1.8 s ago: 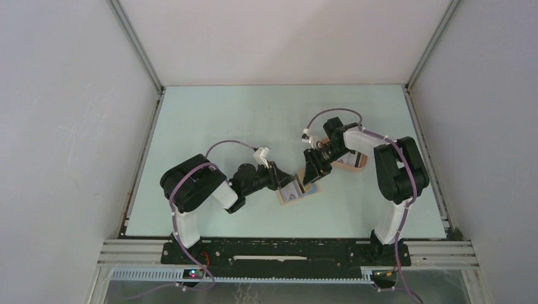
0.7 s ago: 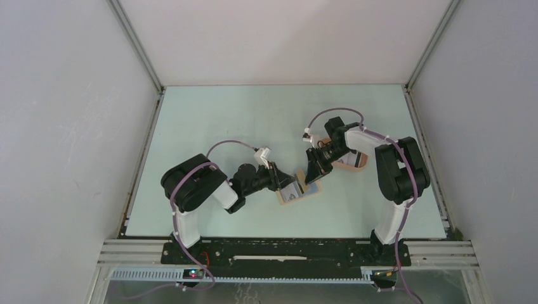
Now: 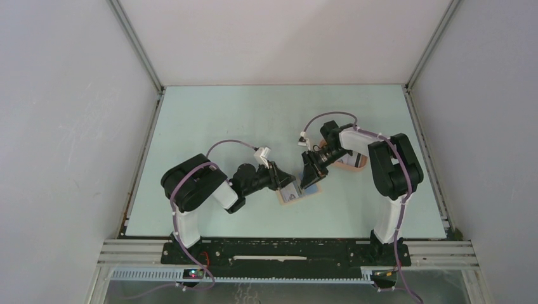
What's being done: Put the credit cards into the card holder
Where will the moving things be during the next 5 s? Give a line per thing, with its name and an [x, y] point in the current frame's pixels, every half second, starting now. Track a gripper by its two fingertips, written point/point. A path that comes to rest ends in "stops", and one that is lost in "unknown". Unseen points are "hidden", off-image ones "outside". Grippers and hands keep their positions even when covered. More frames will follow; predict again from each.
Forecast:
robot's left gripper: [292, 176]/[295, 177] [288, 176]/[291, 177] [287, 178]/[290, 178] [286, 178]/[289, 178] [286, 178]/[289, 178] [286, 178]/[289, 178] [286, 178]/[289, 178] [283, 180]/[286, 181] [277, 180]/[280, 181] [272, 160]/[279, 164] [249, 147]/[268, 154]
robot's right gripper: [301, 187]/[303, 187] [298, 189]/[300, 189] [300, 191]/[301, 191] [301, 194]/[303, 184] [301, 199]/[302, 182] [299, 197]/[301, 181] [302, 191]/[305, 176] [305, 181]/[310, 168] [307, 182]/[312, 170] [330, 147]/[339, 139] [337, 137]/[346, 140]

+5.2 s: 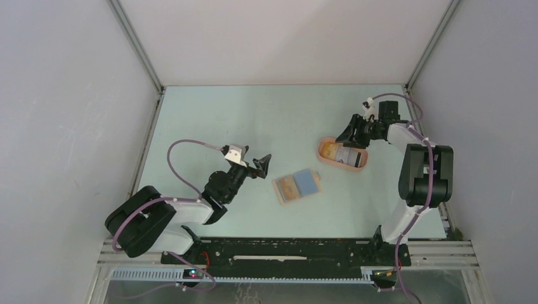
peach oval tray: [342, 155] [342, 155] [339, 155] [336, 155] [332, 156] [330, 156] stops
white printed credit card: [347, 156] [347, 156] [343, 156] [339, 156] [336, 157] stops
robot's right gripper: [336, 141]/[343, 144] [334, 145]/[340, 150] [328, 146]/[334, 150] [323, 143]/[328, 148] [317, 144]/[321, 148] [311, 144]/[315, 148] [313, 150]/[318, 153] [307, 150]/[315, 154] [306, 152]/[314, 155] [316, 151]/[320, 152] [314, 151]/[318, 153]

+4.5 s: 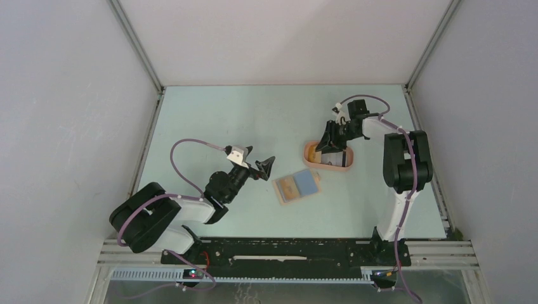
robot's right gripper: [316, 150]/[320, 152] [314, 151]/[318, 154] [311, 153]/[315, 155] [315, 151]/[318, 153] [320, 149]/[323, 152] [325, 150]/[325, 150] [326, 149]/[326, 149] [332, 146]/[337, 148] [330, 155]/[337, 156] [324, 154]/[330, 157] [319, 150]/[324, 154]

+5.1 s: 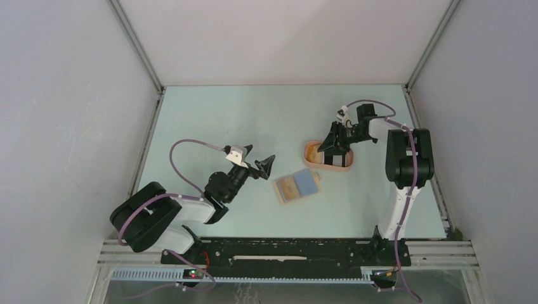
robot's right gripper: [318, 150]/[323, 154] [312, 153]/[316, 156] [308, 155]/[313, 158] [313, 153]/[317, 156] [318, 151]/[321, 154] [320, 152]/[322, 153] [325, 152]/[325, 152] [327, 152]/[328, 153] [328, 152]/[328, 153] [331, 153]/[331, 153] [342, 152]/[342, 152]

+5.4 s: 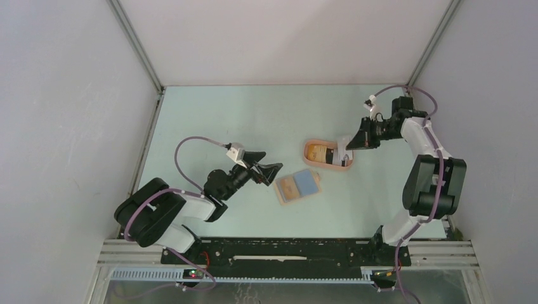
white printed credit card: [344, 148] [336, 146] [323, 151] [307, 162] [301, 167] [298, 170] [297, 172] [300, 180] [301, 184] [301, 182] [302, 178]
robot's left gripper: [266, 153]/[281, 163] [279, 166]/[291, 181] [285, 171]/[294, 192] [286, 172]/[294, 192] [294, 176]/[298, 191] [300, 179]/[302, 183] [300, 181]/[300, 181] [300, 190]/[300, 190] [298, 192]/[298, 192] [279, 178]/[285, 187] [260, 172]/[276, 181]
robot's right gripper: [347, 148]/[347, 148] [340, 144]/[340, 144] [321, 149]/[321, 149] [307, 162]/[307, 162] [304, 167]/[304, 167] [301, 171]/[301, 171] [301, 175]/[301, 169] [302, 178]/[302, 170] [303, 175]/[303, 175] [307, 170]/[307, 170] [306, 170]/[306, 170]

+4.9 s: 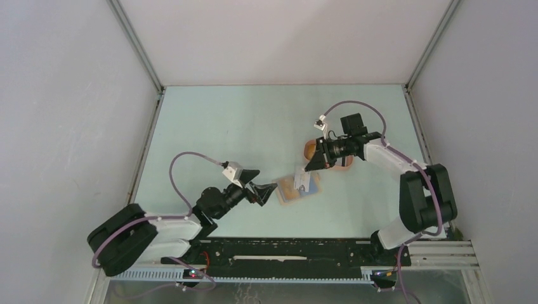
white printed credit card: [302, 178] [303, 180] [306, 177] [304, 181] [301, 183] [298, 186] [297, 188] stops
robot's left gripper: [260, 171]/[276, 183] [261, 177]/[276, 183] [266, 178]/[275, 181] [267, 182]/[275, 184] [270, 187]/[277, 188] stops
robot's right gripper: [306, 169]/[306, 169] [307, 170]/[307, 170] [310, 168]/[310, 168] [308, 171]/[308, 171] [305, 172]/[305, 172] [301, 176]/[301, 176] [300, 178]/[300, 178] stops

